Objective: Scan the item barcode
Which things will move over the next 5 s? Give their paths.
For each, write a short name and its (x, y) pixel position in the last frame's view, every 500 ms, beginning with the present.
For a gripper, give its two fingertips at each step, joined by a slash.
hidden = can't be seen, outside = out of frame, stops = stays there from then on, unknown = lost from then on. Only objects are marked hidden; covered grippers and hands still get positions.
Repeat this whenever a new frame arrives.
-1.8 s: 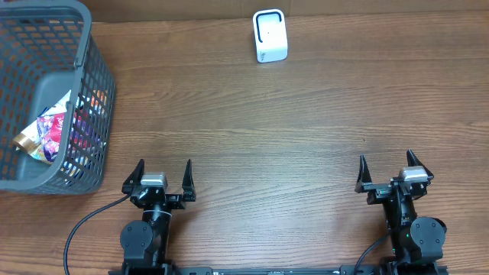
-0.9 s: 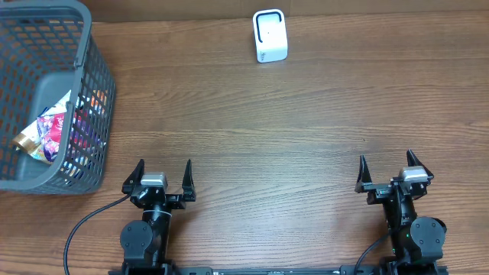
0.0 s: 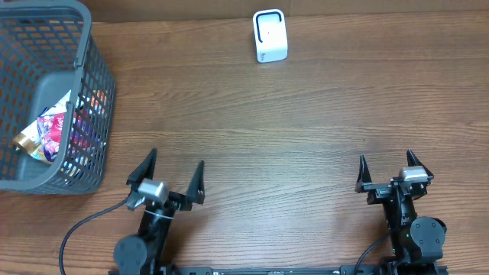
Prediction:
pink and purple packet: (67, 134) (67, 134) (67, 134) (67, 134) (67, 134) (67, 134) (68, 132) (48, 107) (42, 51) (161, 46) (275, 100)
robot's left gripper: (156, 149)/(197, 159) (154, 134)/(200, 150) (68, 69)/(124, 58) outside outside/(9, 87) (22, 150)/(43, 117) (50, 153)/(69, 129) (59, 141)/(59, 140) outside (164, 37)/(165, 37) (269, 105)/(270, 105)

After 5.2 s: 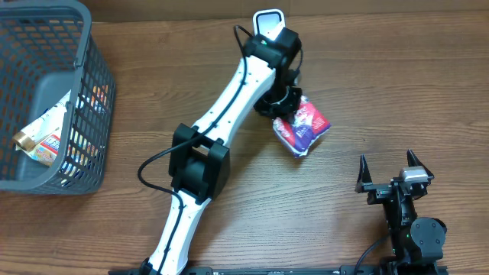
white tube with gold cap: (47, 122) (47, 122) (47, 122) (47, 122) (47, 122) (47, 122) (47, 122) (47, 122) (47, 122) (57, 125) (78, 102)
robot's left gripper: (286, 118)/(287, 118) (262, 77)/(293, 76) (4, 38)/(43, 10) outside (23, 133)/(35, 95) (44, 140)/(43, 106) (47, 171)/(52, 139) (38, 182)/(48, 151) (57, 168)/(65, 150) (60, 157)/(60, 157) outside

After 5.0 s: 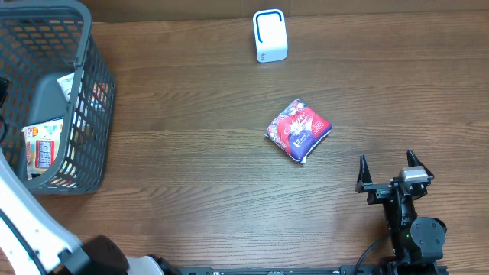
yellow snack bag: (52, 151) (52, 151) (52, 151) (52, 151) (54, 153) (52, 132) (62, 139) stops
robot's left gripper: outside (10, 151)/(33, 115) (24, 174)/(52, 146) (32, 178)/(61, 154) (56, 160)/(56, 160) outside outside (29, 147)/(56, 119) (26, 160)/(52, 132) (32, 159)/(56, 130) (39, 157)/(62, 127)

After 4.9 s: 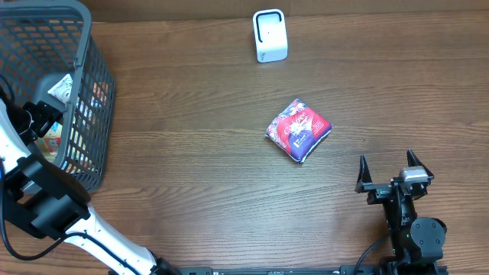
yellow snack bag: (62, 141) (62, 141) (62, 141) (62, 141) (62, 141) (62, 141) (62, 142) (54, 140) (28, 119) (38, 96) (163, 178)
robot's left gripper: (38, 157)/(61, 127) (43, 155)/(64, 125) (43, 156)/(64, 125) (40, 156)/(61, 125) (43, 160)/(65, 130) (38, 155)/(60, 125) (38, 165)/(61, 136) (64, 163)/(64, 163) (40, 137)/(40, 137) (19, 111)/(19, 111) (137, 94)/(138, 94)

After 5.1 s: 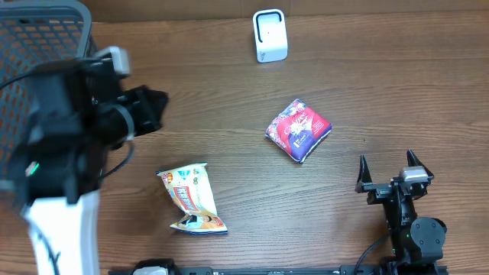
yellow snack bag: (193, 200) (193, 200) (194, 200) (195, 199) (195, 199) (195, 199) (196, 199) (202, 176) (210, 139) (219, 137) (228, 134)
robot's left gripper: (160, 97)/(160, 97) (176, 158)/(176, 158) (183, 198)/(183, 198) (210, 181)/(210, 181) (176, 166)/(176, 166) (156, 198)/(156, 198) (173, 219)/(174, 219) (193, 184)/(193, 183) (208, 163)/(208, 163) (178, 122)/(178, 122) (205, 147)/(205, 147)

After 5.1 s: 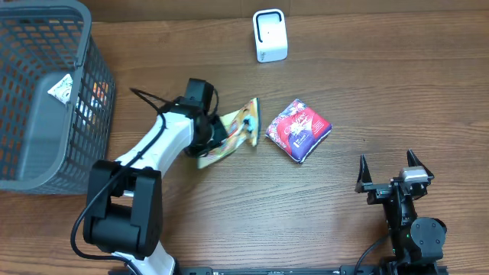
white tube with gold cap: (75, 102) (75, 102) (75, 102) (75, 102) (75, 102) (75, 102) (74, 101) (72, 98) (64, 89) (90, 68) (199, 112)
robot's left gripper: (217, 142)/(217, 142) (245, 133)/(245, 133) (143, 43)/(175, 33) outside/(2, 46) (14, 100)/(41, 70) (52, 115)/(75, 92) (70, 123)/(91, 104) (82, 117)/(82, 117) (56, 99)/(56, 99) (80, 36)/(80, 35) (214, 47)/(214, 47)

